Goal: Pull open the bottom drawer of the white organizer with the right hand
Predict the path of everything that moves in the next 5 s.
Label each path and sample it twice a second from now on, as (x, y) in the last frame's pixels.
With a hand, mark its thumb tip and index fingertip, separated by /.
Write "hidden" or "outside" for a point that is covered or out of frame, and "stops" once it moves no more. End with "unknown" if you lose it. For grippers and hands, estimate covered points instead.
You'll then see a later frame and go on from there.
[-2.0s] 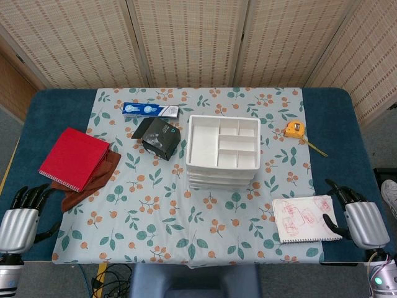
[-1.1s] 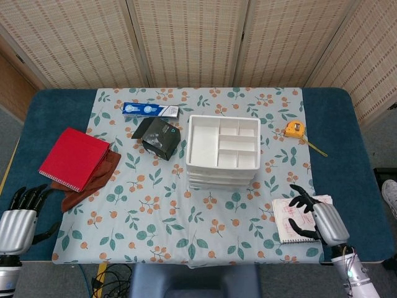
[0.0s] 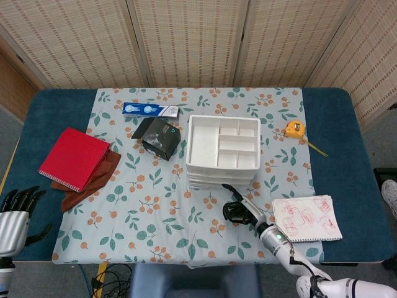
clear plastic drawer: (220, 169) (220, 169) (220, 169) (219, 169) (218, 174) (218, 174) (218, 174) (218, 174) (218, 178) (216, 188) (215, 192)
right robot hand: (226, 207)/(222, 185) (216, 202)/(213, 181) (213, 200)/(209, 181) (213, 199)/(207, 181) (215, 206)/(207, 189) (215, 217)/(206, 197) (228, 207)/(218, 187) (235, 201)/(225, 182) (235, 205)/(224, 191) (234, 217)/(221, 204) (235, 220)/(222, 204)

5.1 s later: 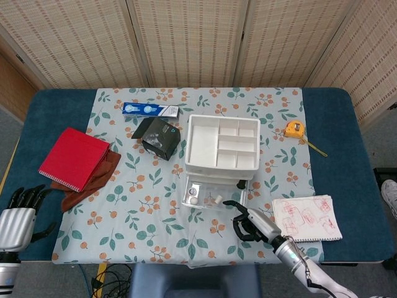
left robot hand: (56, 223)/(51, 189) (52, 223)/(48, 190) (48, 225)/(43, 191) stops
right robot hand: (235, 220)/(223, 203) (230, 210)/(213, 197) (220, 210)/(204, 193) (217, 204)/(201, 194) (218, 205)/(204, 198) (219, 205)/(206, 199) (219, 206)/(207, 200) (218, 206)/(206, 200) stops

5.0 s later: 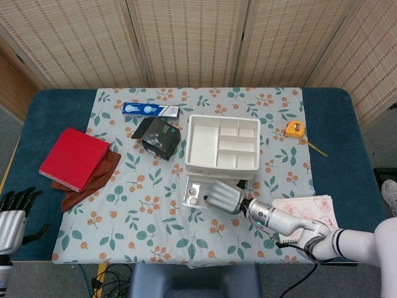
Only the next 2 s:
small white cylinder: hidden hidden (277, 193) (272, 198) (258, 202)
left robot hand: (48, 225)/(43, 191) (51, 223)/(46, 190) (56, 221)/(51, 188) stops
right robot hand: (216, 205)/(207, 200) (214, 198)/(205, 190) (258, 193)/(249, 182) (275, 202)/(269, 190) (265, 207)/(257, 195)

